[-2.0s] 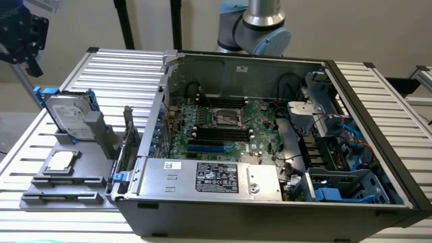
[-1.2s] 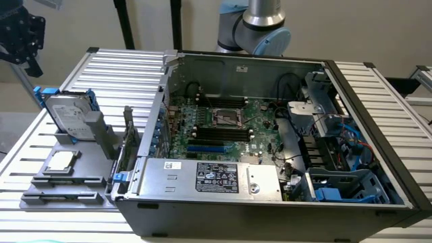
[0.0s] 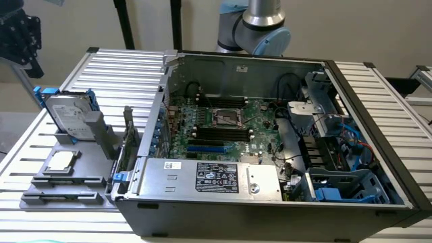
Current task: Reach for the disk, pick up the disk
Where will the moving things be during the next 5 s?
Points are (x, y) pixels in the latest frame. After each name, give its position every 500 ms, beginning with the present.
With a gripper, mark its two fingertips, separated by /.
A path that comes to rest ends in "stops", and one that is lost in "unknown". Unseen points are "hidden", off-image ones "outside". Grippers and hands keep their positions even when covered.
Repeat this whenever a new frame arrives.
black two-finger gripper: (36, 76)/(40, 73) (36, 78)/(41, 72) (35, 79)/(42, 70) (34, 81)/(44, 69) (33, 82)/(45, 69) (35, 86)/(47, 72) (37, 89)/(49, 74) (39, 92)/(51, 77) (41, 94)/(52, 80) (43, 97)/(54, 82) (45, 99)/(55, 85)

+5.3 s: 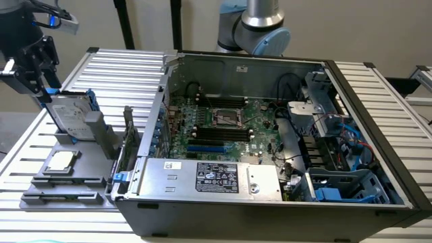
black two-finger gripper: (46, 101)/(57, 87) (48, 105)/(59, 91) (49, 106)/(60, 93) (50, 108)/(61, 94) (51, 108)/(61, 95) (51, 108)/(61, 96) (52, 108)/(60, 98) (53, 108)/(58, 100) stops

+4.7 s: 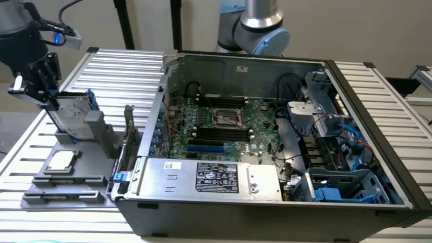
hard disk in blue caddy: (74, 115) (74, 115) (74, 115) (74, 115) (74, 115) (73, 114) (72, 111) (70, 106) (67, 99) (67, 92) (69, 83)
black two-finger gripper: (53, 109)/(56, 103) (52, 109)/(56, 103) (52, 109)/(56, 103) (52, 109)/(56, 103) (52, 109)/(55, 103) (51, 107)/(55, 101) (50, 103)/(53, 97) (47, 97)/(51, 91) (44, 90)/(47, 84) (41, 82)/(44, 76) (40, 72)/(43, 67)

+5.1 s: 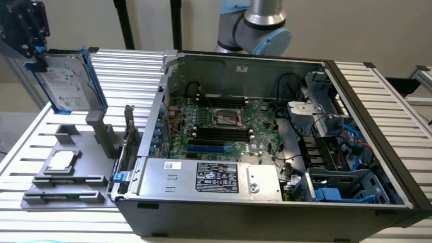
hard disk in blue caddy: (70, 82) (73, 73) (78, 64) (85, 54) (95, 48) (107, 45) (119, 45) (132, 47) (145, 48) (158, 49) (172, 50)
black two-finger gripper: (40, 70)/(43, 65) (44, 61)/(48, 55) (50, 50)/(53, 45) (56, 40)/(60, 34) (67, 32)/(70, 27) (80, 30)/(82, 24) (94, 30)/(96, 24) (108, 31)/(110, 26) (123, 33)/(125, 27) (137, 34)/(138, 28) (151, 35)/(152, 30)

